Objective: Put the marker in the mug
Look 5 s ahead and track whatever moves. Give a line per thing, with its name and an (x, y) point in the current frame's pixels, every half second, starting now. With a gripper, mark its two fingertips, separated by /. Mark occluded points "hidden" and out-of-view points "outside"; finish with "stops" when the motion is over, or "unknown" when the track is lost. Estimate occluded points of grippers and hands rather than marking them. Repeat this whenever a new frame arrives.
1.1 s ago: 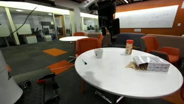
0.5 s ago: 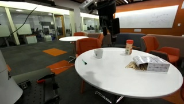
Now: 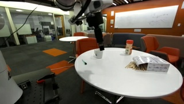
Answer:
green marker: (84, 62) (84, 62) (84, 62) (84, 62) (84, 62) (85, 62) (90, 59) (98, 53) (101, 46) (101, 44) (102, 46)
gripper: (103, 49)/(102, 44) (80, 50)/(87, 47) (72, 56)/(81, 53) (76, 59)/(85, 57) (81, 63)/(89, 61) (86, 64)/(89, 63) (91, 62)/(93, 61) (102, 54)/(103, 53) (104, 44)/(105, 42) (104, 40)/(104, 39) (104, 41)/(105, 40)

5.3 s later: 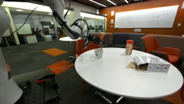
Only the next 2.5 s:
green marker: (102, 47) (102, 49) (101, 51) stops
gripper: (104, 43)/(104, 42) (104, 44)/(104, 42) (109, 45)/(111, 41) (111, 49)/(114, 43) (102, 55)/(104, 49) (100, 54)/(98, 49)

